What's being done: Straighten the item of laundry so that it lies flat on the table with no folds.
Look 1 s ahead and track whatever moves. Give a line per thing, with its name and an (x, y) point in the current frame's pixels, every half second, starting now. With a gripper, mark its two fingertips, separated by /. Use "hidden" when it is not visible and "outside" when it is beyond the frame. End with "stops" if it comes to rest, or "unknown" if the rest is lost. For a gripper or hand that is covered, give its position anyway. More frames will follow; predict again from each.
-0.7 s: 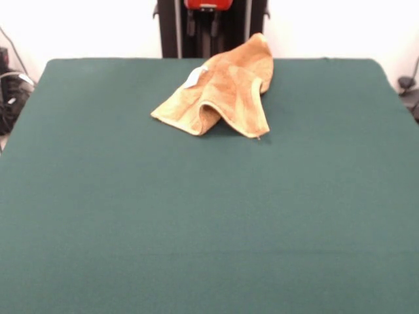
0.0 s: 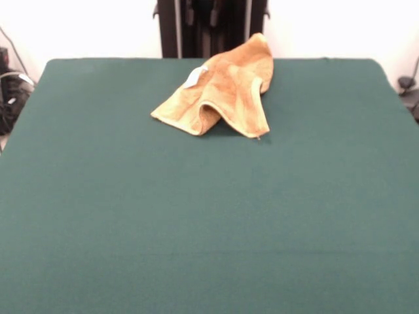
gripper: (211, 24)/(193, 23) (211, 30)/(193, 28) (230, 39)/(212, 38)

